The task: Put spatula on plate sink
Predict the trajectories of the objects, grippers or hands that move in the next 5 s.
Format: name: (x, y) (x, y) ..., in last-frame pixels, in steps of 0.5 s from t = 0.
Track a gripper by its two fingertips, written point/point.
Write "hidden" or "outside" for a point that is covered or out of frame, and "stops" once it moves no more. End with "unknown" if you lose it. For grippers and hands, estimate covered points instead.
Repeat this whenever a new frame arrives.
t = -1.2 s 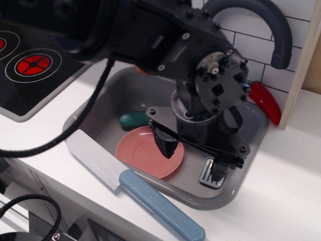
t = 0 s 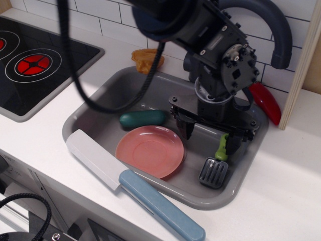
green-handled spatula: (216, 162) (216, 161) (217, 160) (216, 160) (213, 161) (212, 156) (204, 143) (181, 130) (168, 135) (159, 141) (151, 148)
black robot gripper: (187, 139)/(230, 154) (190, 139)/(231, 153) (193, 139)/(232, 152) (193, 141)/(230, 151) (199, 144)/(224, 150) (203, 141)/(223, 147) (195, 131)/(215, 136) (174, 118)/(193, 123) (162, 122)/(183, 128) (149, 122)/(175, 131) (137, 122)/(168, 133)

